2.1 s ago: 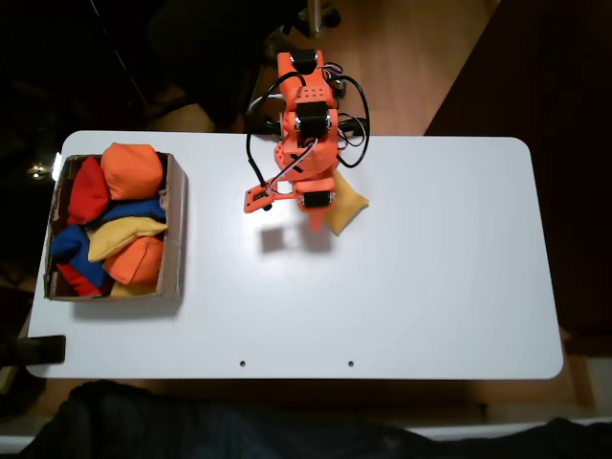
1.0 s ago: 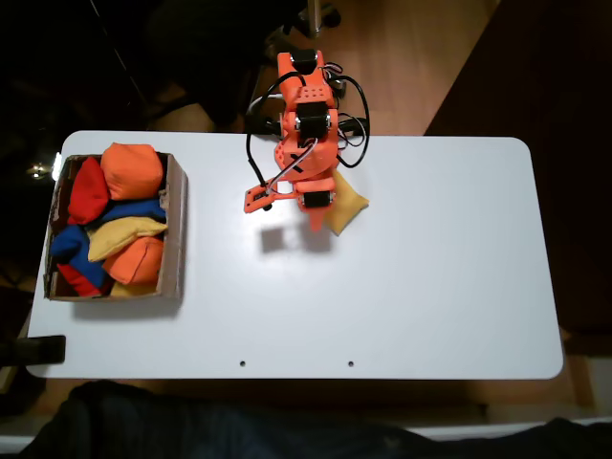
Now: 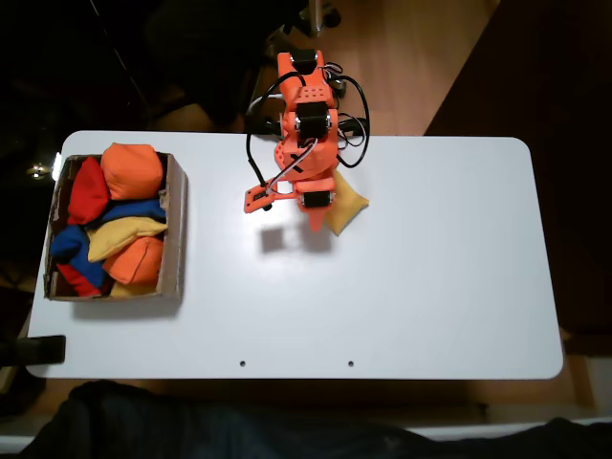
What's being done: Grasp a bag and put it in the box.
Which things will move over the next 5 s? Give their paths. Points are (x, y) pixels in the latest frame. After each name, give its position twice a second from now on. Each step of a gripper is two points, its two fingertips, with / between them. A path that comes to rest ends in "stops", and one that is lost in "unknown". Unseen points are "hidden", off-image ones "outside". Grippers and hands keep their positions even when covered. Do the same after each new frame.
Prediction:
gripper: (315, 231)/(315, 231) (315, 231)/(315, 231) (315, 231)/(315, 231) (315, 231)/(315, 231) (317, 231)/(317, 231) (320, 235)/(320, 235) (323, 236)/(323, 236) (331, 239)/(331, 239) (351, 242)/(351, 242) (364, 242)/(364, 242) (367, 237)/(368, 237)

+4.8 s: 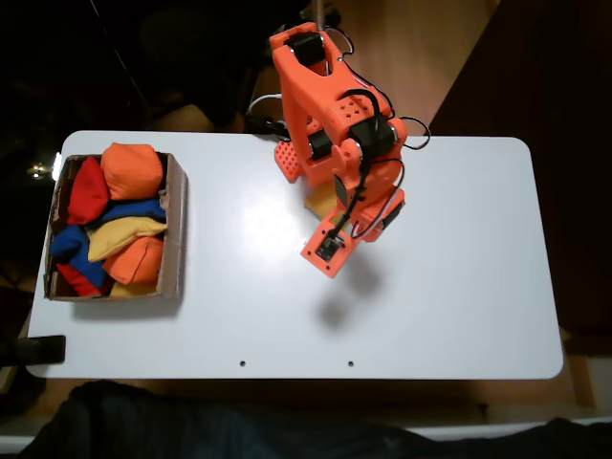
gripper: (365, 239)/(365, 239) (365, 233)/(365, 233) (364, 221)/(364, 221) (358, 205)/(362, 205) (350, 197)/(368, 193) (343, 189)/(364, 182) (337, 187)/(359, 178) (334, 188)/(355, 179) (332, 191)/(353, 183) stops

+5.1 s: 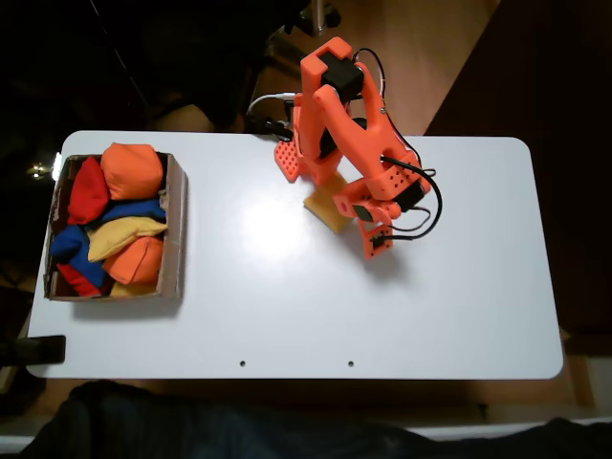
yellow bean bag: (337, 203) (337, 203) (337, 203) (337, 203) (337, 203) (337, 203) (337, 203) (335, 203) (334, 206) (341, 216) (353, 222)
gripper: (334, 195)/(354, 187) (335, 197)/(355, 189) (335, 202)/(355, 193) (334, 201)/(355, 193) (335, 200)/(355, 191) (334, 198)/(353, 189) (331, 198)/(347, 191) (332, 199)/(336, 197) (335, 202)/(339, 200) (347, 213)/(349, 212) (358, 218)/(360, 218)

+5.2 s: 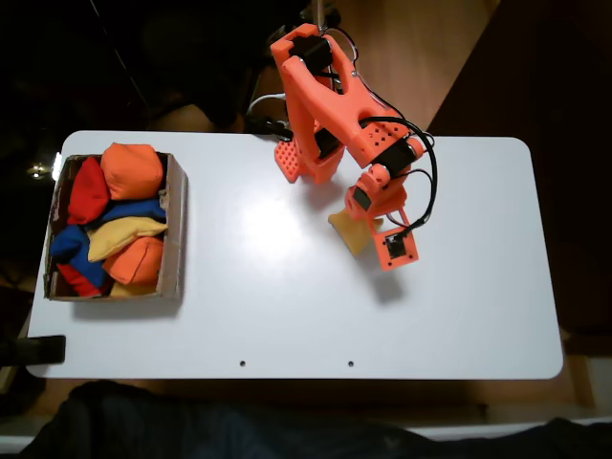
yellow bean bag: (357, 224) (362, 234) (367, 244) (362, 252) (342, 259) (313, 262) (279, 259) (246, 254) (211, 247) (166, 234) (125, 224)
gripper: (360, 218)/(361, 218) (366, 222)/(368, 221) (374, 231)/(375, 230) (369, 240)/(370, 240) (352, 249)/(353, 249) (310, 259)/(311, 259) (270, 257)/(271, 258) (230, 249)/(231, 250) (200, 242)/(200, 243) (155, 226)/(155, 226) (113, 218)/(113, 219)

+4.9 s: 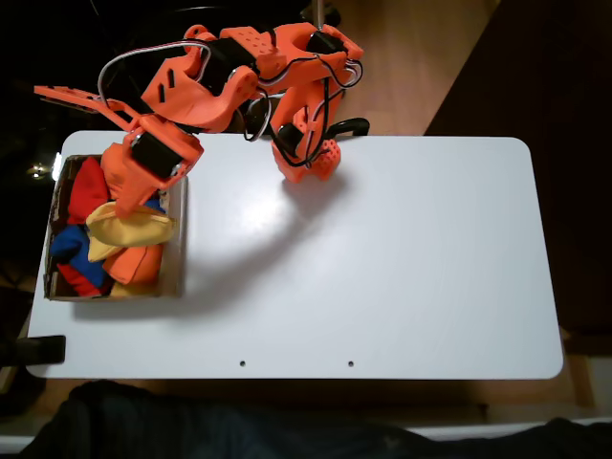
yellow bean bag: (131, 225) (103, 219) (80, 214) (61, 214) (49, 216) (55, 217) (76, 260) stops
gripper: (120, 219)/(120, 219) (91, 214)/(91, 214) (68, 209)/(67, 209) (39, 205)/(38, 205) (28, 212)/(27, 212) (36, 211)/(35, 211) (35, 210)/(25, 212) (47, 212)/(24, 219) (65, 208)/(43, 212) (109, 208)/(68, 215) (167, 223)/(150, 227)

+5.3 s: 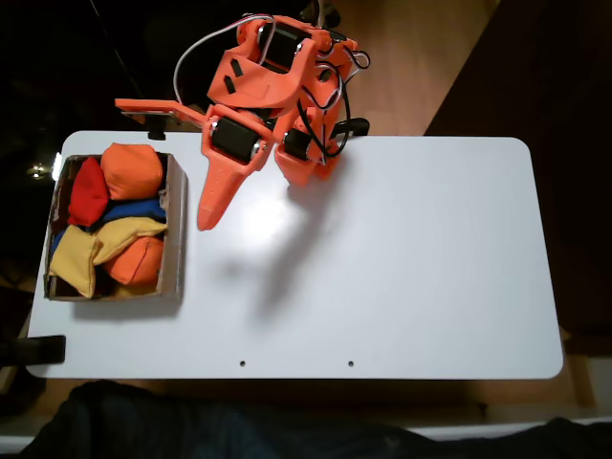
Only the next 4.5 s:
gripper: (205, 231)/(201, 232) (253, 242)/(253, 242) (293, 250)/(293, 250) (313, 251)/(313, 251) (316, 249)/(316, 249) (316, 245)/(316, 245) (313, 240)/(313, 240) (312, 233)/(312, 233) stops

